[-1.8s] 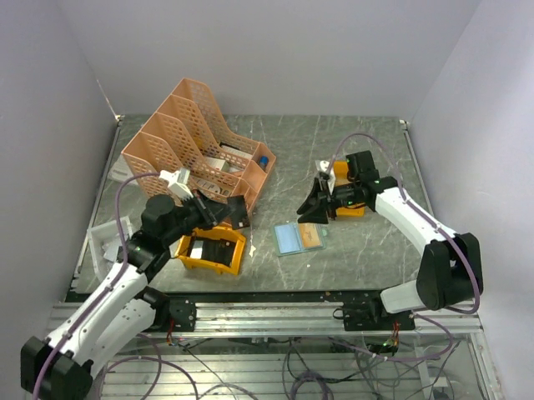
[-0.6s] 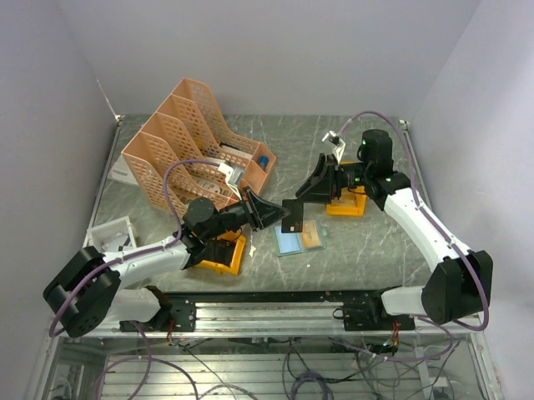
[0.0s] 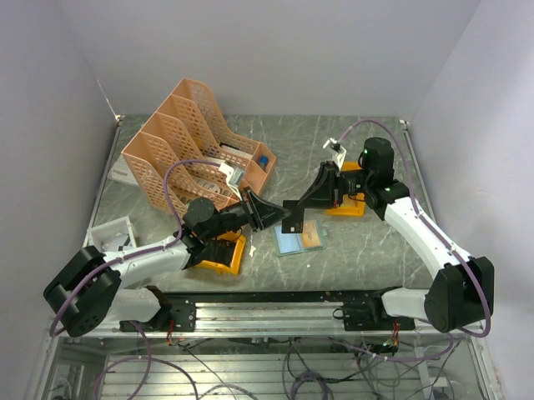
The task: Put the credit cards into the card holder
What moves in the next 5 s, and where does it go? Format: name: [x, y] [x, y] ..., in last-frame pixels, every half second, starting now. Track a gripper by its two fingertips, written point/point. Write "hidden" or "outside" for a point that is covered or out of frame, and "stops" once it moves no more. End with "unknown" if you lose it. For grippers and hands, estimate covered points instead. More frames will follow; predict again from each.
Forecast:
black credit card: [292, 216] [298, 221] [304, 226] [310, 231] [310, 229] [307, 229] [306, 231] stops
robot's left gripper: [290, 212]/[290, 212] [279, 208]/[284, 211] [258, 223]/[271, 227] [271, 239]/[285, 242] [279, 239]/[285, 239] [277, 245]/[283, 245] stops
robot's right gripper: [297, 205]/[296, 203] [300, 205]/[300, 204] [310, 214]/[311, 214] [313, 221]/[313, 221] [311, 218]/[312, 218] [309, 218]/[309, 218] [308, 221]/[308, 221] [306, 223]/[306, 223] [309, 219]/[309, 219] [308, 223]/[308, 223] [304, 223]/[305, 223]

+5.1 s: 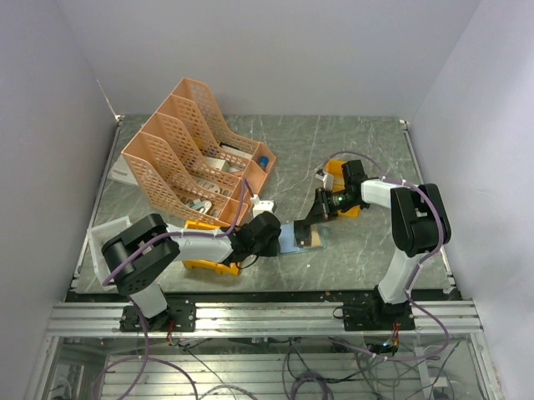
black credit card: [303, 233] [300, 236] [298, 236] [296, 237] [295, 238] [292, 238] [290, 238] hidden hidden hidden hidden
robot's left gripper: [274, 246]/[279, 247] [274, 246]/[279, 247] [274, 246]/[279, 247] [274, 246]/[279, 246] [274, 246]/[279, 246] [274, 245]/[279, 246] [274, 243]/[280, 243] [296, 233]/[302, 233] [306, 237]/[310, 237] [303, 237]/[308, 237] [297, 236]/[302, 236]
robot's right gripper: [304, 223]/[305, 223] [302, 225]/[303, 225] [301, 227]/[302, 227] [299, 225]/[299, 225] [296, 227]/[297, 227] [293, 228]/[294, 228] stops

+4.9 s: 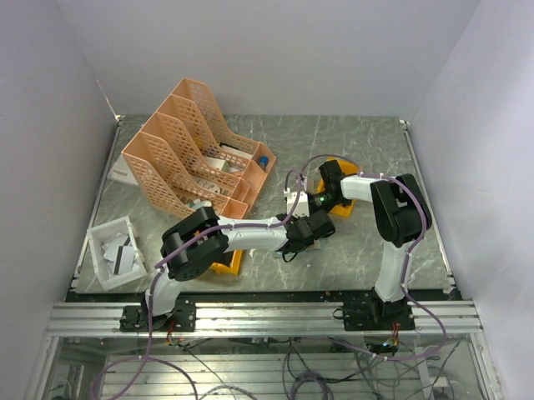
robot's left gripper: [297, 236]/[302, 236] [295, 236]/[301, 235] [288, 230]/[295, 230] [266, 232]/[276, 233] [271, 237]/[271, 237] [275, 238]/[275, 238] [273, 240]/[273, 240] [275, 240]/[275, 240] [275, 241]/[275, 241] [282, 238]/[282, 238] [288, 237]/[288, 237]

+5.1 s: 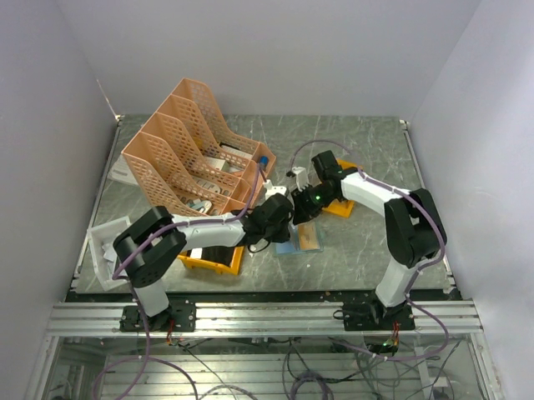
black credit card: [293, 236] [298, 236] [304, 236] stops
white bin with cards: [116, 252] [116, 252] [116, 252] [116, 252] [116, 252] [116, 252] [116, 252] [116, 252] [118, 252] [125, 250] [132, 248]
robot's left gripper: [289, 236]/[289, 236] [302, 240]/[303, 240] [301, 238]/[305, 238] [306, 237]/[307, 238] [302, 234]/[305, 235] [248, 218]/[259, 219] [205, 226]/[224, 224] [178, 221]/[196, 214] [124, 225]/[124, 225] [124, 243]/[124, 243] [146, 236]/[146, 236]
robot's right gripper: [294, 223]/[296, 221] [313, 203]/[315, 202] [313, 201]/[315, 199] [313, 200]/[314, 199] [313, 200]/[314, 199] [310, 202]/[312, 199] [295, 226]/[294, 216] [294, 228]/[292, 219] [295, 226]/[294, 217] [297, 224]/[296, 215] [301, 222]/[300, 213]

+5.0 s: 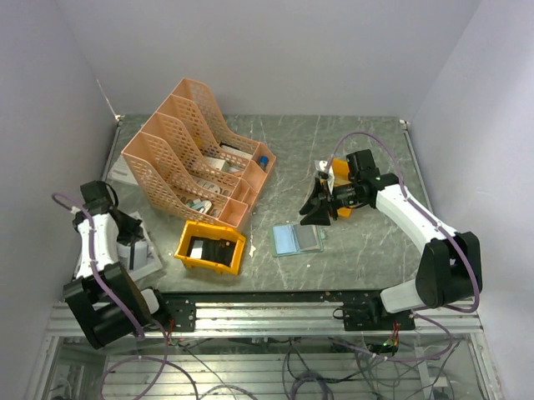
white bin with cards: [131, 248] [143, 243] [154, 237] [152, 237] [150, 238] stops
robot's left gripper: [142, 237]/[142, 237] [168, 230]/[168, 230] [150, 237]/[159, 230] [139, 242]/[154, 228] [152, 241]/[159, 234] [140, 222]/[149, 216] [126, 210]/[138, 207] [131, 215]/[145, 215] [128, 215]/[138, 215] [134, 203]/[140, 199] [136, 224]/[136, 224]
robot's right gripper: [300, 222]/[300, 213] [303, 220]/[302, 211] [306, 219]/[305, 210] [307, 219]/[306, 210] [308, 218]/[307, 209] [309, 218]/[307, 209] [310, 217]/[309, 208] [312, 217]/[310, 207] stops

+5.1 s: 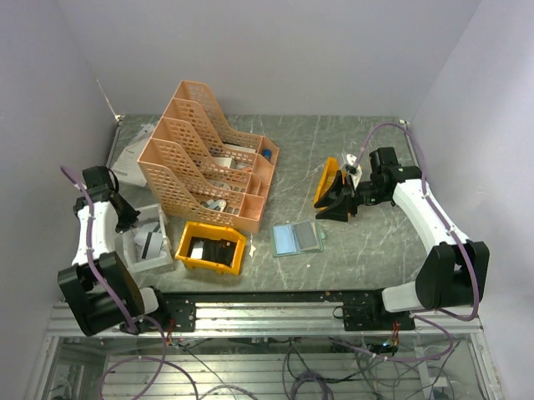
robot's left gripper: [134, 226]/[134, 226] [134, 226]/[134, 226] [136, 227]/[136, 227] [150, 230]/[150, 230] [139, 241]/[153, 226] [143, 242]/[155, 227] [140, 241]/[148, 224] [143, 254]/[152, 236] [147, 251]/[154, 238] [143, 241]/[148, 231] [146, 253]/[152, 240]

